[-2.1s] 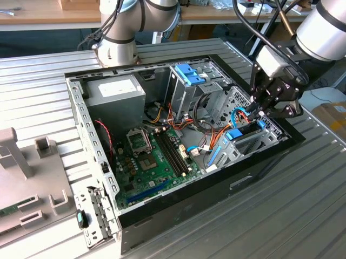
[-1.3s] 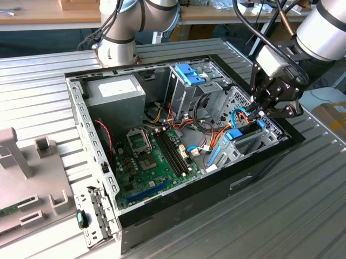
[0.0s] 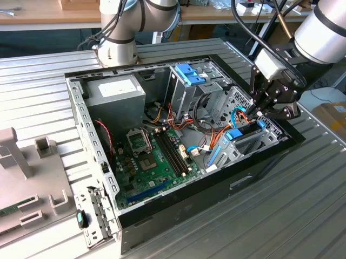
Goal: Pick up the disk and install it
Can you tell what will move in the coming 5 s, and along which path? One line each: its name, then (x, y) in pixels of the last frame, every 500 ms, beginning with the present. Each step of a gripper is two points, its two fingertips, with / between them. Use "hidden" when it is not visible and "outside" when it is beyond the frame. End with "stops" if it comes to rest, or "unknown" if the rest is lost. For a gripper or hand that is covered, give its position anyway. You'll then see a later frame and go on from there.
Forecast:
gripper: (252, 115)/(253, 117) (252, 115)/(253, 117) (252, 115)/(254, 118) (250, 114)/(251, 116) (248, 117)/(250, 119) (248, 118)/(249, 121) stops

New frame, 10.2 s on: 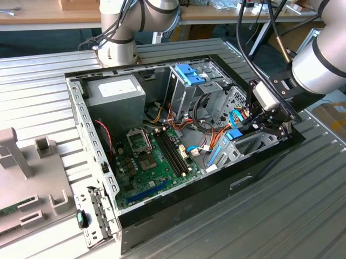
gripper: (248, 124)/(249, 126) (247, 125)/(248, 127) (247, 125)/(248, 127) (247, 123)/(250, 128) (250, 118)/(253, 123) (251, 117)/(254, 122) (251, 116)/(254, 121) (251, 116)/(254, 121) (251, 116)/(254, 121) (251, 115)/(254, 120) (251, 113)/(254, 118)

